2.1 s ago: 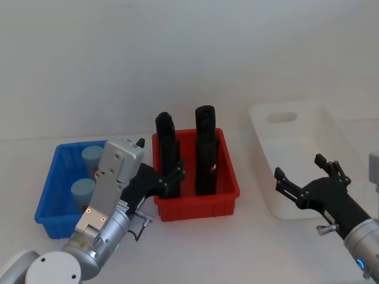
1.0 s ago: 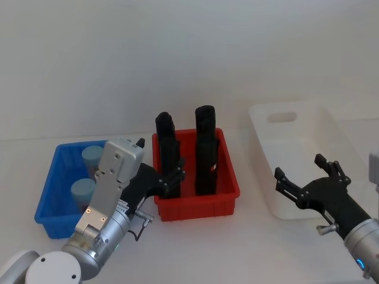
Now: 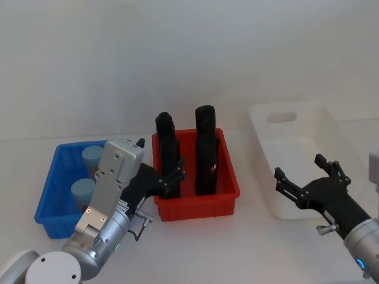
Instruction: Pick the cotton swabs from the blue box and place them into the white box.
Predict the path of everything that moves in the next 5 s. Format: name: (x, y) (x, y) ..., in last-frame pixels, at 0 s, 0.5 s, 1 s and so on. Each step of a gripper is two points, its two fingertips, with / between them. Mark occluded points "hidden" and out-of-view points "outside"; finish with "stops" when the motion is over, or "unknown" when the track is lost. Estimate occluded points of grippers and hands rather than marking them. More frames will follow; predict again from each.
cotton swab jar with light blue lid: (86, 195) (86, 195) (86, 195) (86, 195) (86, 195) (86, 195) (86, 195) (86, 195) (84, 195) (86, 191) (97, 178)
robot's left gripper: (142, 144)/(180, 162) (142, 144)/(180, 162) (132, 145)/(170, 161) (110, 149)/(147, 161) (86, 156)/(122, 165) (73, 165)/(108, 172) (63, 175)/(97, 181) (61, 182)/(94, 187) (66, 185)/(94, 188) (72, 184)/(94, 186) (78, 161)/(101, 165)

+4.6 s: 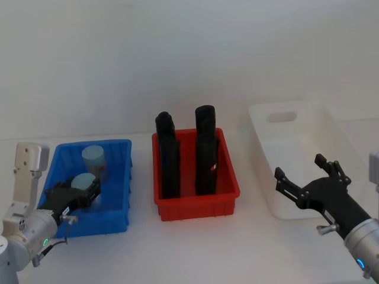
cotton swab jar with light blue lid: (87, 191) (100, 175) (113, 159) (134, 155) (158, 155) (167, 156) (169, 156) stops
robot's left gripper: (73, 182)/(95, 184) (80, 156)/(104, 161) (97, 139)/(120, 147) (122, 132)/(145, 143) (149, 132)/(170, 146) (157, 133)/(178, 147) (160, 133)/(180, 148) stops
robot's right gripper: (277, 172)/(316, 158) (277, 172)/(316, 158) (277, 172)/(316, 158) (277, 172)/(316, 158) (277, 172)/(316, 158) (272, 173)/(310, 158) (250, 176)/(285, 154) (216, 183)/(247, 153) (183, 191)/(208, 154) (171, 191)/(196, 154) (170, 186)/(195, 151)

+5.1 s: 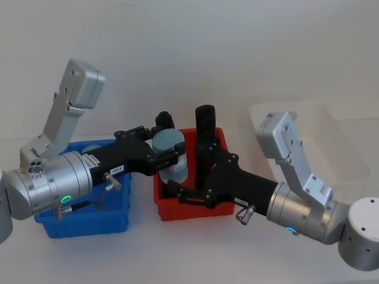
cotton swab jar with light blue lid: (170, 157) (170, 157) (169, 156) (168, 154) (178, 150) (208, 142) (254, 132) (295, 129) (313, 135) (313, 152) (309, 173)
robot's right gripper: (170, 185)/(195, 150) (165, 177)/(191, 143) (162, 169)/(178, 147) (159, 167)/(175, 147) (164, 164)/(181, 144) (196, 154)/(214, 137) (241, 141)/(262, 128) (284, 136)/(306, 127) (303, 143)/(325, 137) (302, 147)/(325, 142) (295, 149)/(329, 142)

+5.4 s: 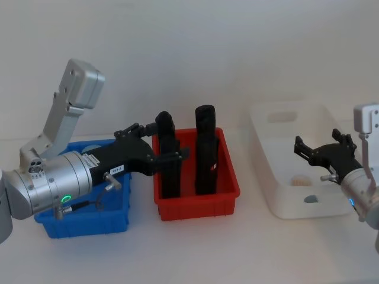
robot's left gripper: (155, 130)/(185, 152) (155, 130)/(185, 152) (152, 132)/(184, 154) (147, 137)/(182, 157) (143, 142)/(180, 161) stops
robot's right gripper: (298, 140)/(333, 132) (304, 126)/(341, 118) (299, 136)/(336, 127) (289, 153)/(327, 142) (279, 169)/(317, 156) (277, 172)/(316, 158) (277, 171)/(316, 158) (276, 172)/(315, 158) (269, 166)/(304, 149) (248, 157)/(280, 137) (228, 150)/(256, 129)

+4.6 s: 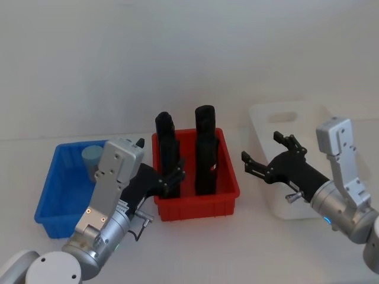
black folded umbrella: (206, 165) (206, 165) (206, 165) (206, 164) (207, 164) (207, 163) (210, 144) (218, 130) (247, 120) (276, 111) (279, 132)
robot's right gripper: (244, 155)/(275, 135) (224, 149)/(252, 128) (209, 149)/(234, 128) (198, 156)/(221, 135) (194, 154)/(214, 136) (197, 147)/(209, 136) (203, 128)/(213, 120) (214, 108)/(224, 101) (241, 92)/(252, 86) (275, 92)/(288, 87) (292, 109)/(305, 105)

